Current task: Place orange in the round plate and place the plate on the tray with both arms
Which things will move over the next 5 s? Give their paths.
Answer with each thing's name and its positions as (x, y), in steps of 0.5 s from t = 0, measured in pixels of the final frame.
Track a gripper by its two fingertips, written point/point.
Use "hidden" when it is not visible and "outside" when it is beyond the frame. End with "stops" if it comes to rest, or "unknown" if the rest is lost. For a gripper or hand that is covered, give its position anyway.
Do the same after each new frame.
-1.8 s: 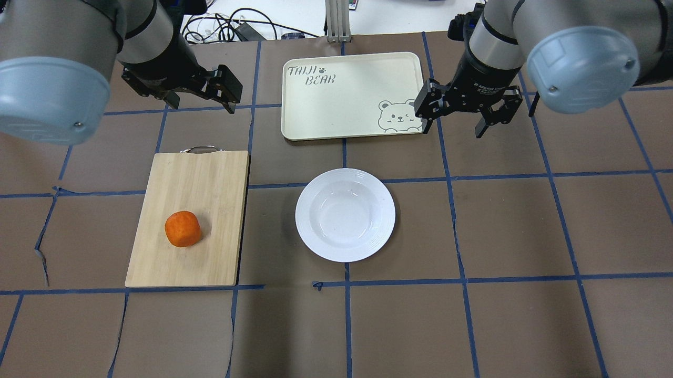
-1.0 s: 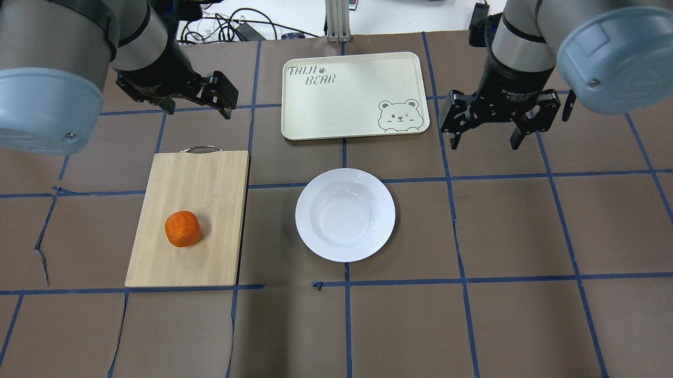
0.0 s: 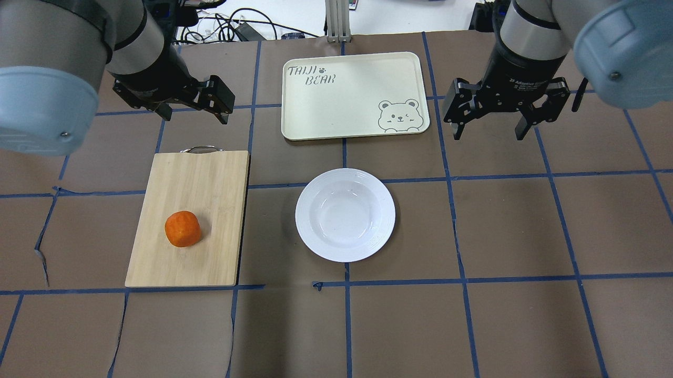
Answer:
orange: (183, 229) (183, 229) (183, 229) (183, 229) (181, 229) (197, 210) (278, 205) (332, 200) (345, 198) (340, 199) (339, 206)
robot's left gripper: (168, 113)/(221, 116) (156, 134)/(207, 135) (147, 194)/(192, 189) (157, 225)/(198, 222) (167, 231)/(199, 229) (199, 205)/(229, 202) (279, 202)/(310, 195) (325, 207)/(353, 196) (319, 193)/(356, 178) (284, 151)/(329, 135) (255, 127)/(310, 116)

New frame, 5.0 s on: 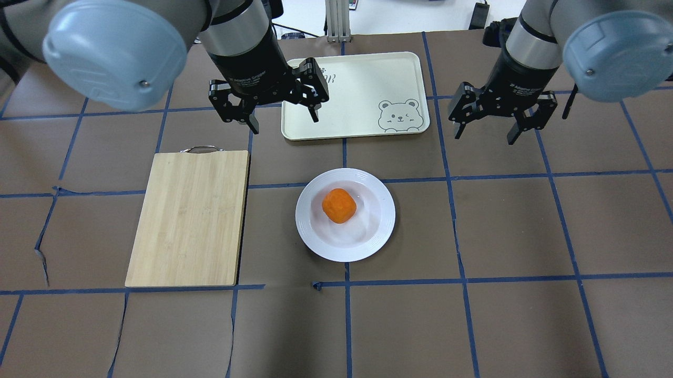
orange: (339, 206) (339, 205) (340, 205) (340, 205) (340, 205) (340, 205) (337, 206) (332, 199) (330, 179) (328, 142) (325, 104)
white round plate: (345, 214) (345, 214) (345, 214) (345, 214) (345, 214) (345, 214) (345, 214) (345, 206) (342, 185) (341, 146) (339, 108)
robot's left gripper: (256, 127)/(310, 116) (212, 125)/(268, 120) (156, 112)/(212, 108) (153, 114)/(208, 110) (151, 114)/(207, 110) stops
robot's right gripper: (458, 137)/(506, 142) (428, 158)/(466, 159) (400, 173)/(431, 177) (385, 190)/(414, 193) (372, 198)/(398, 199) (372, 203)/(392, 203) (370, 208)/(379, 207) (374, 199)/(375, 199) (367, 175)/(369, 175) (368, 132)/(370, 132) (366, 102)/(368, 102)

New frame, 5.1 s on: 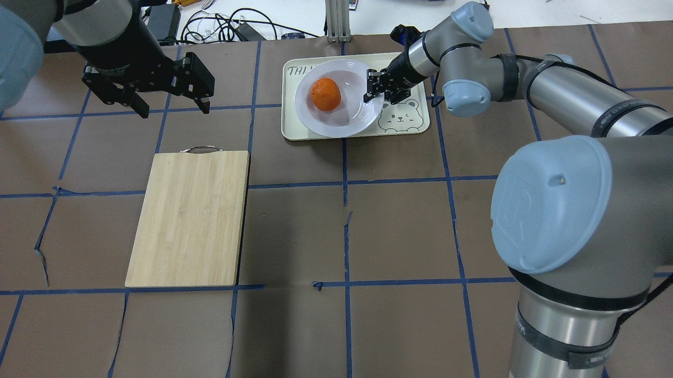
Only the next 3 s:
robot's right gripper: (366, 99)/(367, 99) (371, 95)/(373, 96) (373, 98)/(377, 100) (373, 79)/(394, 89) (408, 65)/(445, 74) (446, 90)/(495, 95) (459, 106)/(513, 111)

